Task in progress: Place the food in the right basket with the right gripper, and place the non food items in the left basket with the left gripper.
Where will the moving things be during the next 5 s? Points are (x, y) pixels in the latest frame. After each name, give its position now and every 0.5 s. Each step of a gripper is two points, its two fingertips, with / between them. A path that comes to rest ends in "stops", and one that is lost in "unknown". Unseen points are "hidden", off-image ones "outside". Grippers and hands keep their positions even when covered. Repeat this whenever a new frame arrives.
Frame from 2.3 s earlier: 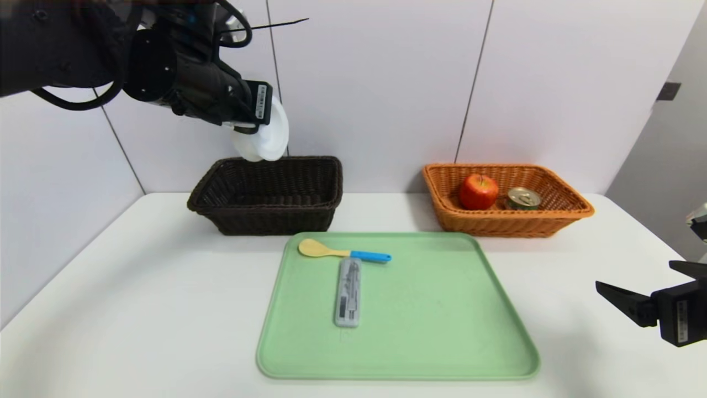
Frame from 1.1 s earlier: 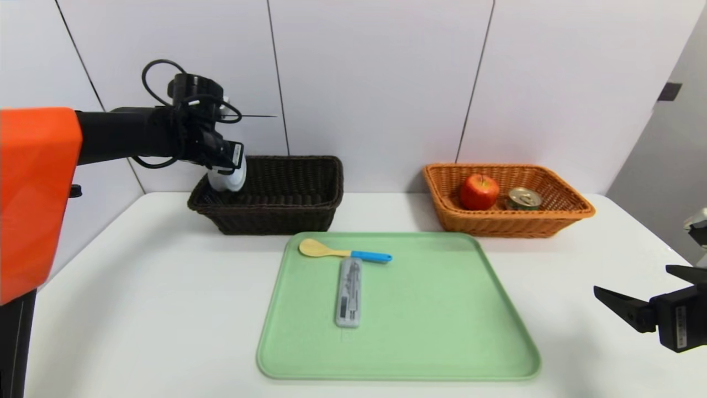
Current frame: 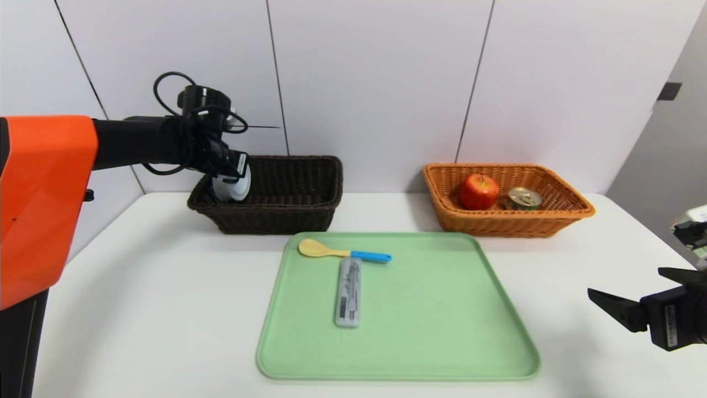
robot's left gripper: (224, 165)/(237, 167) (225, 163)/(238, 165) (222, 162)/(244, 165) (216, 157)/(251, 162) (206, 135)/(249, 143) (216, 125)/(267, 136) (238, 167)/(299, 171) (244, 214)/(308, 219) (253, 236)/(317, 241) (263, 247)/(326, 252) (289, 258)/(354, 269)
robot's right gripper: (593, 294)/(659, 274) (590, 288)/(656, 269) (590, 289)/(656, 269) (590, 289)/(656, 270) (590, 290)/(656, 271) (587, 296)/(653, 275) (587, 290)/(652, 270) (574, 240)/(641, 224) (579, 197)/(648, 183) (579, 196)/(649, 181) (576, 219)/(644, 202)

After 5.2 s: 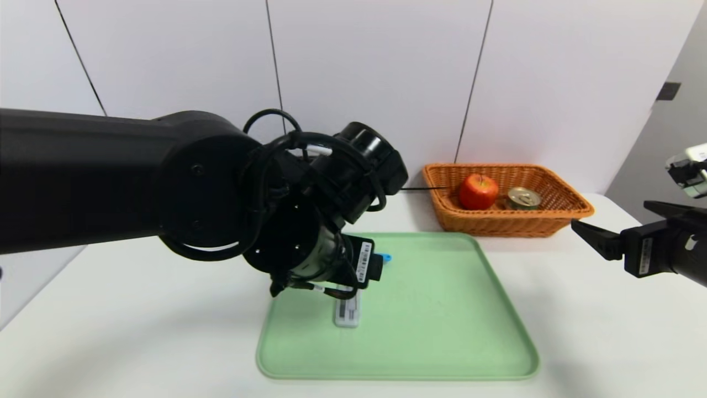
gray plastic case: (348, 292) (348, 292) (348, 292) (348, 292) (348, 292) (348, 292) (348, 292) (348, 292) (343, 291) (339, 276) (326, 227)
robot's left gripper: (304, 255)/(369, 268) (319, 267)/(378, 279) (314, 270)/(369, 282) (314, 274)/(369, 285) (315, 277)/(368, 288) (316, 277)/(369, 288) (315, 280)/(368, 292) (322, 281)/(362, 289) (334, 283)/(350, 287) (332, 267)/(349, 271) (323, 219)/(341, 223)
robot's right gripper: (576, 225)/(644, 208) (577, 229)/(645, 211) (577, 223)/(645, 206) (577, 226)/(644, 208) (576, 227)/(644, 209) (576, 227)/(644, 209) (576, 228)/(643, 210) (576, 228)/(643, 211) (576, 230)/(643, 212) (576, 232)/(643, 214) (574, 240)/(641, 221)

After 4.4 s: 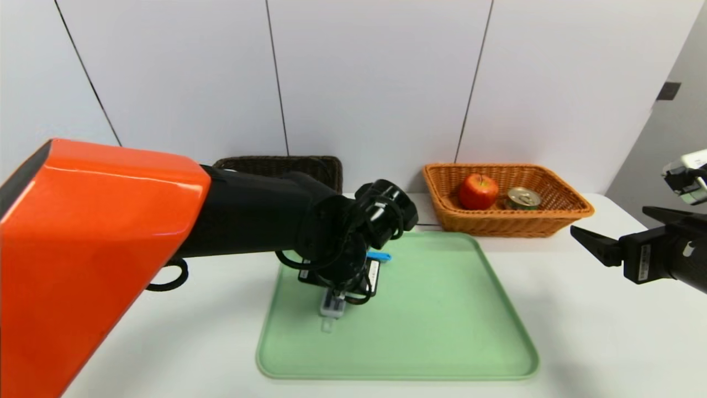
gray plastic case: (340, 285) (331, 240) (305, 175) (290, 173) (276, 171) (267, 172) (270, 180) (270, 180) (270, 180) (270, 180) hidden
robot's left gripper: (333, 275)/(349, 278) (327, 229)/(345, 232) (298, 162)/(316, 163) (279, 124)/(295, 127) (269, 146)/(283, 148) (263, 160)/(276, 162) (258, 163)/(280, 167) (250, 156)/(285, 163) (245, 113)/(288, 123) (250, 113)/(298, 130) (272, 160)/(308, 200)
robot's right gripper: (576, 231)/(643, 214) (575, 238)/(641, 220) (574, 241)/(640, 223) (574, 241)/(640, 222) (574, 239)/(641, 221) (574, 241)/(640, 222) (573, 241)/(639, 223) (573, 242)/(639, 224) (574, 246)/(640, 227) stops

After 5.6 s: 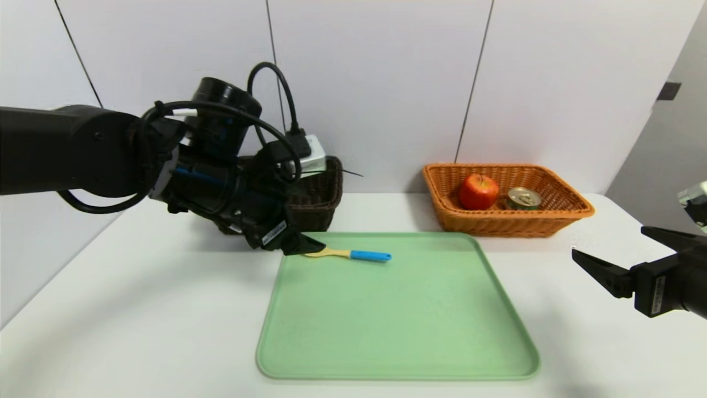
robot's left gripper: (302, 196)/(322, 244) (334, 196)/(349, 244) (347, 212)/(358, 261) (354, 226)/(364, 275) (356, 233)/(364, 281) (349, 235)/(356, 281) (342, 216)/(349, 262) (347, 220)/(350, 265) (335, 246)/(336, 295) (340, 237)/(342, 284) (349, 234)/(353, 281)
robot's right gripper: (577, 255)/(642, 233) (573, 265)/(635, 243) (572, 268)/(633, 246) (570, 271)/(630, 248) (569, 271)/(630, 248) (567, 273)/(626, 250) (563, 280)/(621, 255) (562, 281)/(619, 256) (560, 279)/(617, 254) (556, 280)/(612, 255) (555, 281)/(611, 255)

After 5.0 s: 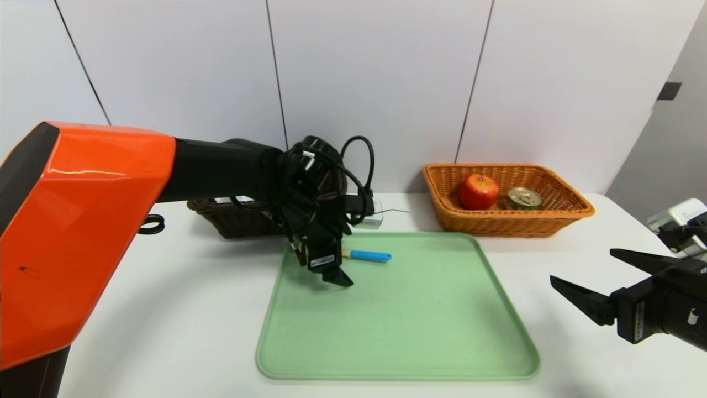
robot's left gripper: (349, 234)/(353, 281) (354, 240)/(356, 273) (359, 259)/(359, 260) (359, 260)/(359, 261) (361, 246)/(363, 259) (356, 229)/(371, 262) (334, 223)/(373, 250) (326, 237)/(373, 251) (317, 243)/(365, 251) (318, 248)/(366, 254) (322, 247)/(370, 252)
robot's right gripper: (555, 281)/(611, 255) (555, 282)/(610, 256) (555, 283)/(610, 257) (554, 282)/(610, 256) (553, 283)/(608, 256) (551, 285)/(606, 257) (550, 287)/(604, 258) (548, 294)/(601, 262) (550, 296)/(604, 264) (551, 293)/(605, 261) (550, 282)/(605, 251)

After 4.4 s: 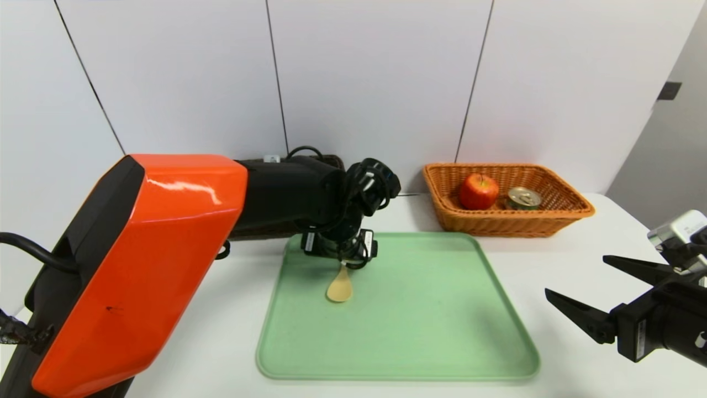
wooden spoon with blue handle: (345, 265) (345, 265) (344, 265) (343, 265) (332, 227) (313, 176) (294, 122) (293, 136) (300, 153) (293, 160) (286, 164)
robot's left gripper: (317, 248)/(365, 253) (322, 247)/(370, 252) (334, 248)/(357, 251) (344, 249)/(347, 250) (343, 231)/(346, 232) (315, 162)/(318, 163) (307, 112)/(309, 113) (304, 127)/(306, 129) (311, 148)/(313, 150) (302, 152)/(304, 154) (296, 157)/(298, 158)
robot's right gripper: (551, 295)/(605, 263) (550, 282)/(605, 251) (550, 282)/(605, 252) (551, 281)/(607, 250) (551, 282)/(607, 251) (551, 279)/(607, 248) (556, 282)/(612, 250) (556, 283)/(612, 250) (555, 285)/(611, 253) (551, 288)/(606, 255) (550, 290)/(605, 257)

